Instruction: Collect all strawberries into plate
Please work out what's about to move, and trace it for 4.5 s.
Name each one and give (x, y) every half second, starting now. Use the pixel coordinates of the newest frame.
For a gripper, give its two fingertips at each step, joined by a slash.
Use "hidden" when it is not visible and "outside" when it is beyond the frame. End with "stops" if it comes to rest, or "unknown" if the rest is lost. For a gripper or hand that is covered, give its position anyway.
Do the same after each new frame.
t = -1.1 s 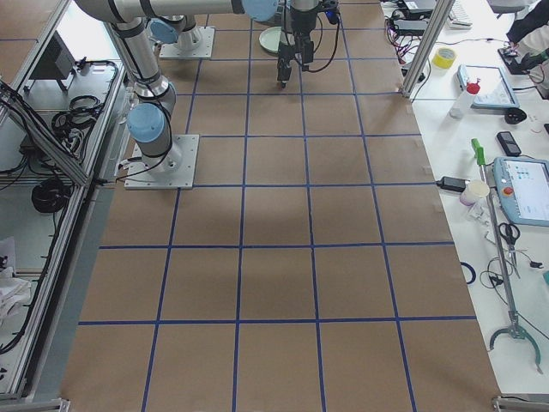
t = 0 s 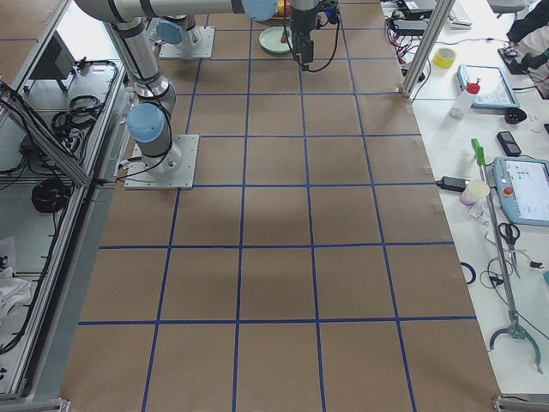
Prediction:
small red strawberry: (284, 42) (282, 42) (282, 42) (277, 45) stops
robot's left gripper: (294, 60)/(296, 63) (291, 35)/(292, 38) (285, 35)/(286, 39) (286, 29)/(289, 37) (293, 4)/(297, 13) outside outside outside outside outside

